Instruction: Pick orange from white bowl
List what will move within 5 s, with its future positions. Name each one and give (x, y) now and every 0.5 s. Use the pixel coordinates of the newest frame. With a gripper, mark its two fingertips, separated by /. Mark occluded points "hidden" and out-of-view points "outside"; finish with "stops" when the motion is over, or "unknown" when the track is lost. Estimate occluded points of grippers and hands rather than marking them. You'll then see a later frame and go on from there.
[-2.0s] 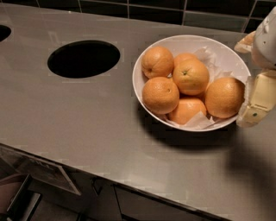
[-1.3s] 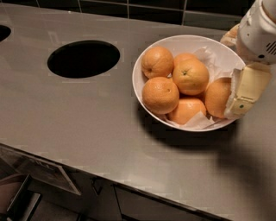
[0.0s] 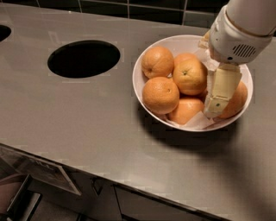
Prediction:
robot gripper: (209, 115)/(200, 45) (203, 114)/(193, 47) (200, 113)/(189, 49) (199, 113)/(187, 52) (202, 112)/(189, 52) (200, 109)/(187, 51) (198, 108)/(186, 52) (195, 107)/(184, 54) (192, 107)/(182, 57) (193, 100)/(183, 56) (194, 94)/(184, 55)

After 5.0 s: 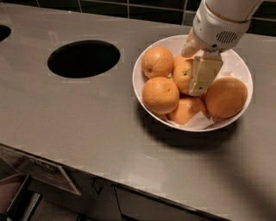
robot gripper: (194, 94)/(184, 55) (191, 95)/(180, 58) (189, 97)/(178, 60) (189, 98)/(178, 63) (190, 100)/(179, 63) (191, 101)/(180, 64) (191, 101)/(180, 64) (191, 100)/(180, 64) (191, 100)/(180, 64) (191, 99)/(180, 64) (190, 97)/(180, 63)

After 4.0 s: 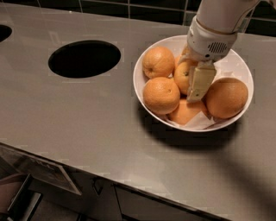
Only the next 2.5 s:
orange with green stem spot: (192, 77) (192, 77) (192, 77) (193, 74) (197, 66) (203, 58)
robot gripper: (191, 100)/(180, 64) (191, 99)/(180, 64) (190, 97)/(180, 63) (191, 94)/(181, 60) (197, 86)/(185, 51) (202, 80)/(188, 42)

